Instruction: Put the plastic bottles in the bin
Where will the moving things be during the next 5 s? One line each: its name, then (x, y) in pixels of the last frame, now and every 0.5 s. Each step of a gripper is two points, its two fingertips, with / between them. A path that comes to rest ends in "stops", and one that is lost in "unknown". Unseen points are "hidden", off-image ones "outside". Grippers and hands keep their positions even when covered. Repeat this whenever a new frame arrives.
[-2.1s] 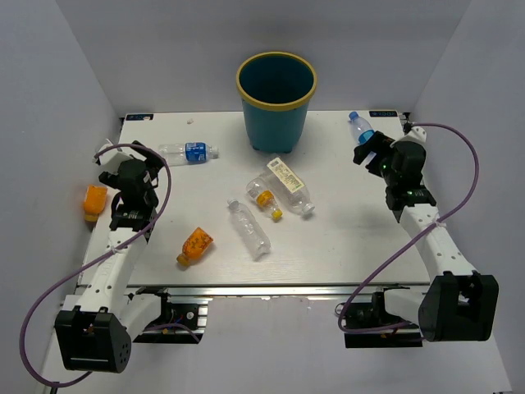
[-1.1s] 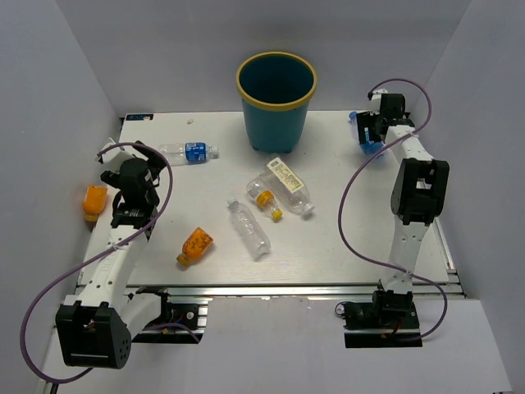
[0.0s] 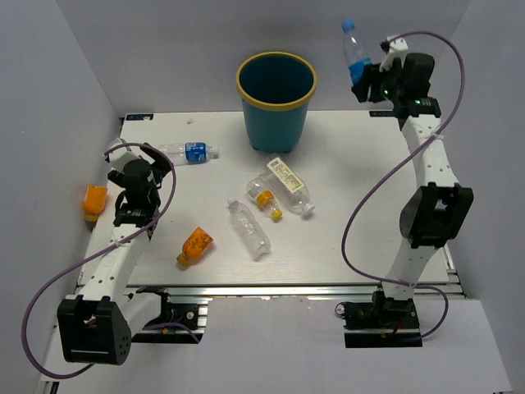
water bottle with blue cap: (358, 60) (278, 62) (266, 88) (260, 99) hidden hidden hidden hidden hidden hidden hidden
large clear bottle with cream label: (287, 186) (287, 186) (287, 186) (287, 186) (287, 186) (283, 178) (273, 166) (253, 97) (264, 53) (269, 88) (274, 103)
robot's left gripper: (139, 171)/(160, 154) (140, 172)/(162, 155) (143, 174)/(165, 158) (147, 174)/(168, 159) (149, 174)/(170, 159) (148, 174)/(170, 159) (148, 175)/(170, 160) (148, 175)/(170, 161) (148, 176)/(170, 162) (156, 172)/(179, 161) (158, 171)/(181, 160)
robot's right gripper: (351, 89)/(367, 85) (275, 74)/(296, 67) (286, 81)/(308, 69) (288, 199)/(306, 187) (292, 204)/(311, 193) (284, 196)/(300, 185) (278, 188)/(293, 174) (259, 116)/(276, 97) (262, 76)/(285, 64) (266, 73)/(291, 58) (257, 182)/(274, 165)

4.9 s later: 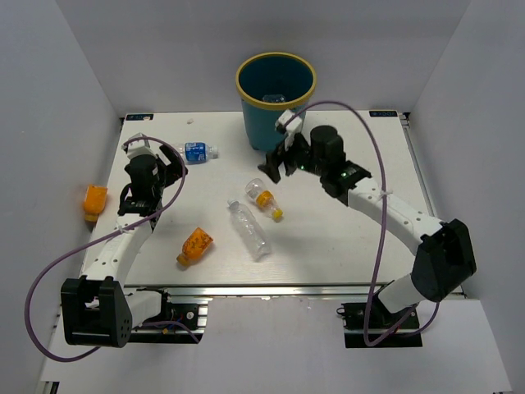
small clear bottle with yellow cap: (264, 199) (263, 198) (259, 186) (257, 104) (289, 86) (281, 95) stops
clear unlabelled bottle with white cap: (249, 229) (249, 229) (249, 229) (249, 229) (249, 229) (249, 229) (249, 229) (249, 229) (252, 204) (261, 113) (260, 52)
robot's left gripper: (158, 172)/(181, 160) (159, 171)/(182, 159) (158, 169)/(180, 157) (154, 165)/(177, 153) (156, 165)/(178, 153) (182, 170)/(202, 159) (224, 206)/(246, 199) (233, 221)/(255, 214) (243, 208)/(261, 204) (249, 107)/(269, 104) (243, 38)/(268, 29)
robot's right gripper: (258, 165)/(275, 146) (250, 204)/(266, 190) (251, 196)/(263, 188) (243, 90)/(260, 81) (272, 70)/(296, 66) (289, 77)/(315, 68) (313, 142)/(340, 139) (322, 142)/(349, 141) (325, 153)/(351, 153) (340, 154)/(366, 158) (342, 154)/(367, 158)

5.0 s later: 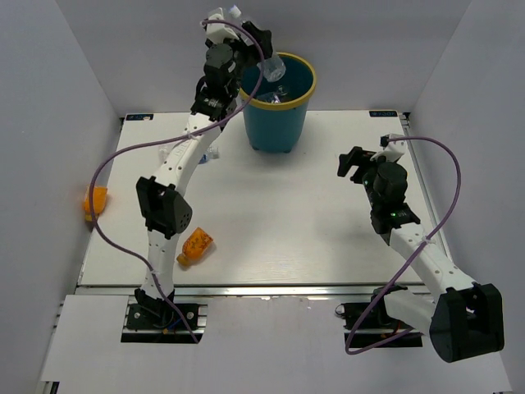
clear unlabelled bottle with white cap: (260, 46) (282, 77) (288, 81) stops
orange bottle with patterned label: (195, 246) (195, 246) (195, 246) (195, 246) (195, 246) (210, 224) (226, 173) (242, 109) (257, 54) (260, 98) (259, 100)
robot's left gripper: (243, 40)/(269, 31) (240, 59)/(266, 52) (205, 105)/(233, 101) (190, 209)/(215, 201) (189, 241)/(215, 236) (189, 251)/(215, 249) (208, 216)/(225, 214) (232, 67)/(250, 64) (247, 56)/(265, 55) (233, 51)/(261, 49) (117, 76)/(147, 67)
robot's right gripper: (342, 154)/(367, 158) (336, 158)/(361, 160) (332, 161)/(357, 162) stops

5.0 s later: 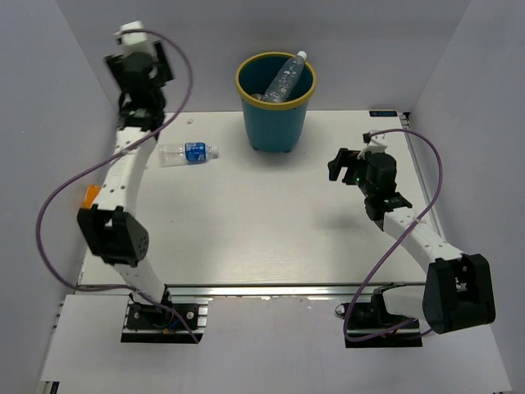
clear unlabelled bottle with white cap: (284, 80) (284, 80) (284, 80) (284, 80) (284, 80) (284, 80) (289, 80) (288, 80) (287, 80) (288, 86) (288, 91)
plain orange bottle: (94, 203) (94, 203) (94, 203) hidden hidden (162, 100) (250, 69) (265, 58) (262, 80) (262, 94) (261, 93)
robot's left gripper: (128, 70)/(159, 61) (98, 159)/(124, 159) (77, 201)/(104, 195) (81, 201)/(105, 197) (86, 195)/(97, 192) (139, 109)/(153, 106) (237, 43)/(249, 43) (258, 55)/(271, 54) (244, 58)/(271, 57) (226, 75)/(252, 69) (156, 132)/(174, 112)

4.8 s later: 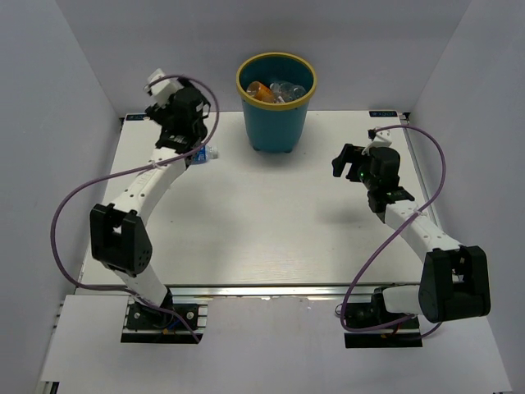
clear bottle with blue label and white cap: (188, 154) (188, 154) (188, 154) (188, 152) (187, 151) (209, 91) (225, 46) (248, 57) (257, 69) (261, 70) (262, 68)
robot's left gripper: (167, 111)/(188, 92) (157, 151)/(171, 130) (167, 158)/(177, 137) (172, 161)/(179, 140) (172, 154)/(179, 140) (188, 88)/(203, 77) (202, 31)/(220, 22) (236, 49)/(254, 44) (235, 54)/(261, 48) (242, 50)/(269, 47) (213, 24)/(245, 18)

